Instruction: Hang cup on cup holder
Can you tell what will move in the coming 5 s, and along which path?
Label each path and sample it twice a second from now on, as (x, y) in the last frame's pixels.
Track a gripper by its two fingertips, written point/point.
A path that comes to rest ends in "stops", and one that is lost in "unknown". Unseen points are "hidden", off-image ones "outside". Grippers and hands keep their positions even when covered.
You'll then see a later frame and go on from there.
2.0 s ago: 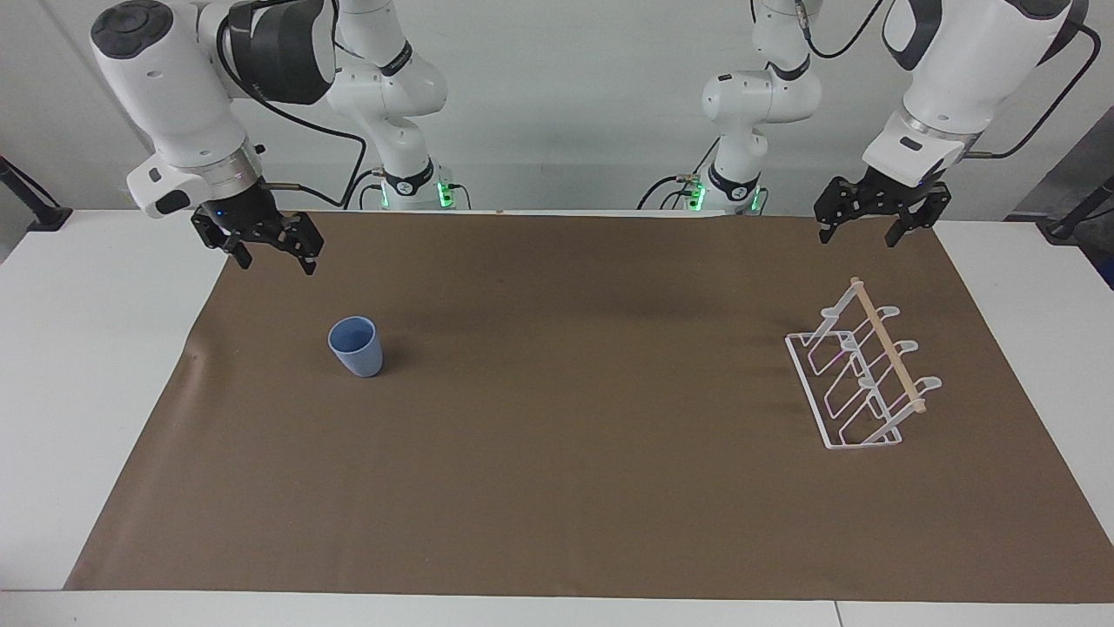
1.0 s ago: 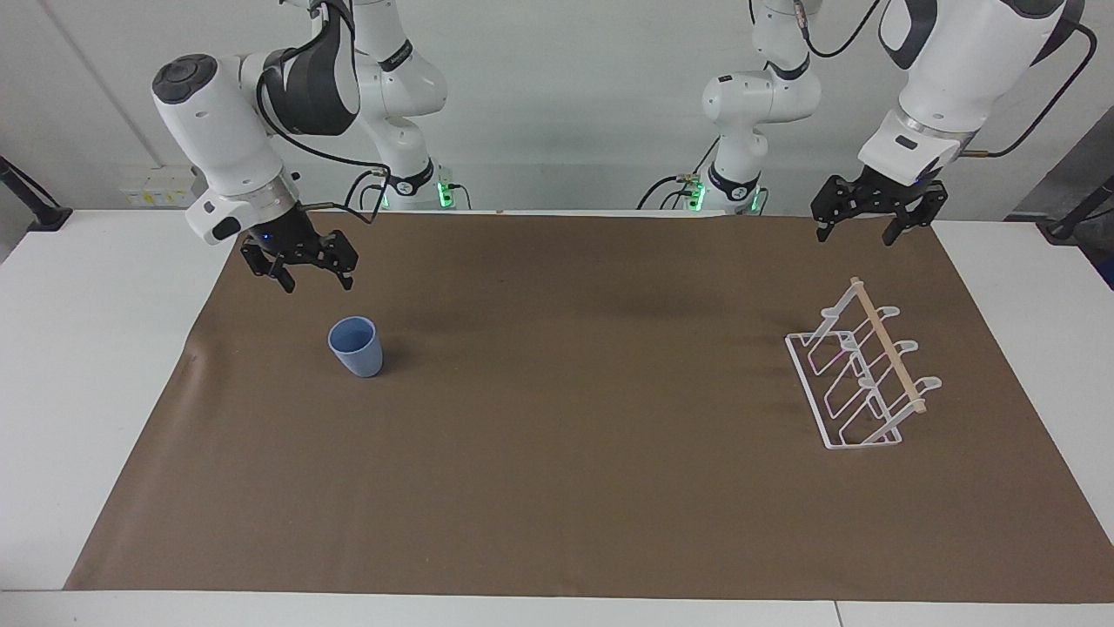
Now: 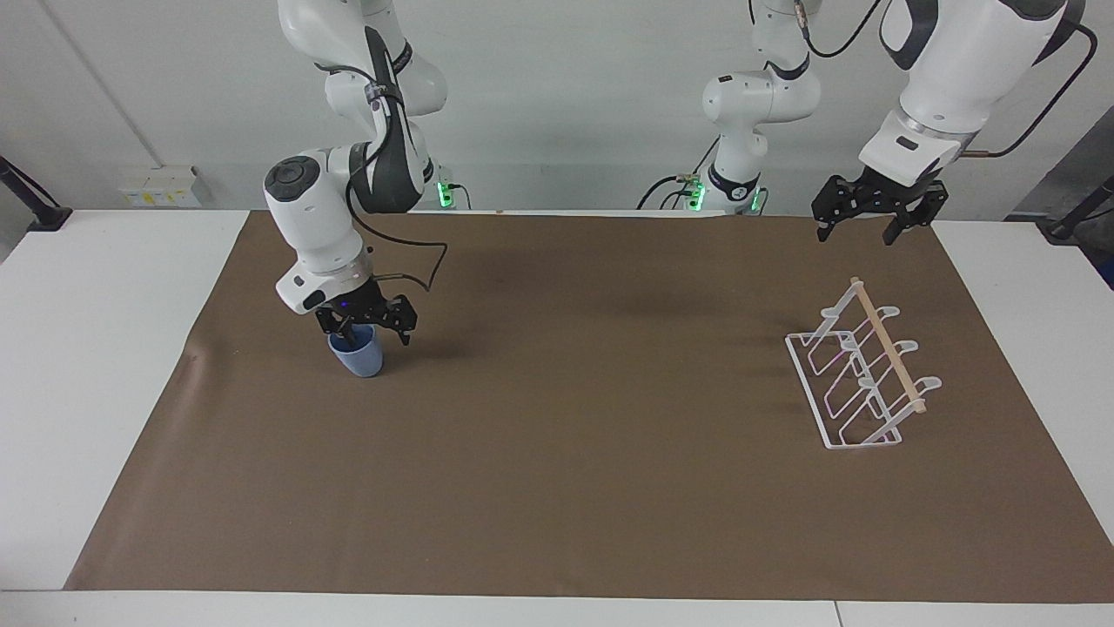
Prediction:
blue cup: (355, 347) (357, 348) (363, 352) (425, 362) (547, 320) (632, 279) (673, 250) stops
robot's left gripper: (826, 237)/(888, 238) (823, 238)/(884, 239) (822, 235)/(882, 237) (821, 238)/(881, 239) (796, 249)/(839, 239) (764, 258)/(770, 236) (764, 260)/(754, 238) (725, 265)/(721, 241) (723, 261)/(718, 238) (704, 257)/(702, 237) (702, 258)/(704, 241)
robot's right gripper: (358, 348)/(406, 346) (379, 353)/(395, 352) (385, 352)/(388, 352) (451, 350)/(453, 349) (570, 305)/(571, 303) (639, 257)/(639, 255) (673, 235)/(674, 233) (684, 223)/(685, 221) stops

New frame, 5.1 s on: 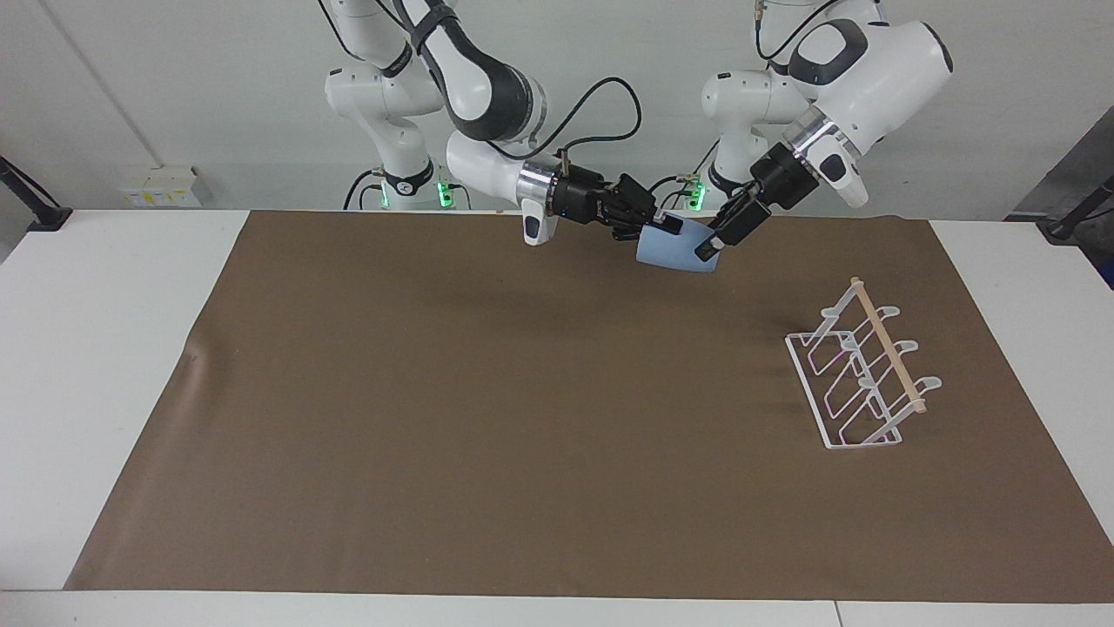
blue cup: (677, 246) (674, 249) (670, 249) (678, 249) (724, 265) (761, 280) (813, 305) (883, 348) (895, 377) (891, 383) (882, 386)
robot's left gripper: (702, 257)/(704, 241) (693, 261)/(696, 249) (688, 261)/(692, 249) (695, 263)/(698, 251) (741, 274)/(742, 262) (787, 292)/(799, 281) (843, 314)/(867, 302) (892, 349)/(924, 337) (902, 378)/(937, 365) (891, 386)/(927, 373) (882, 387)/(917, 374)
robot's right gripper: (680, 229)/(681, 227) (678, 233)/(678, 231) (676, 238)/(677, 230) (654, 256)/(669, 220) (603, 307)/(643, 266) (513, 361)/(554, 323) (384, 343)/(431, 310) (326, 299)/(384, 294) (310, 291)/(365, 300) (299, 288)/(353, 297) (300, 287)/(354, 296)

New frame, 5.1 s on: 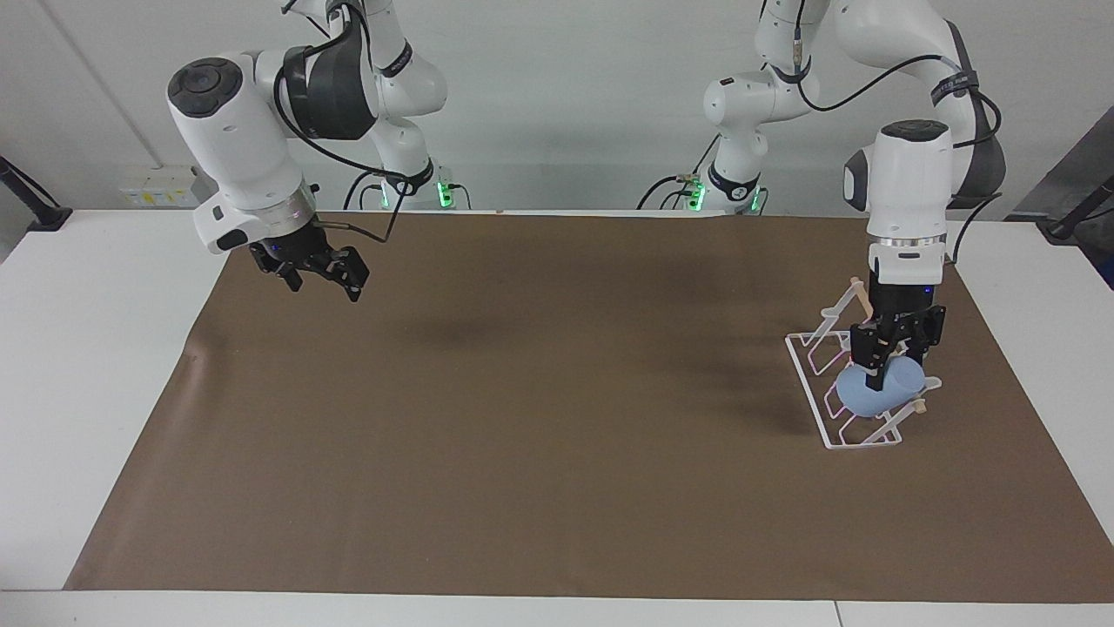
blue cup: (879, 387) (860, 394) (847, 399) stops
robot's left gripper: (880, 387)/(915, 374) (867, 386)/(911, 370) (872, 379)/(923, 362) (829, 346)/(885, 335) (832, 293)/(892, 288) (837, 258)/(900, 257) (836, 256)/(898, 258) (840, 251)/(902, 252) (840, 241)/(901, 244) stops

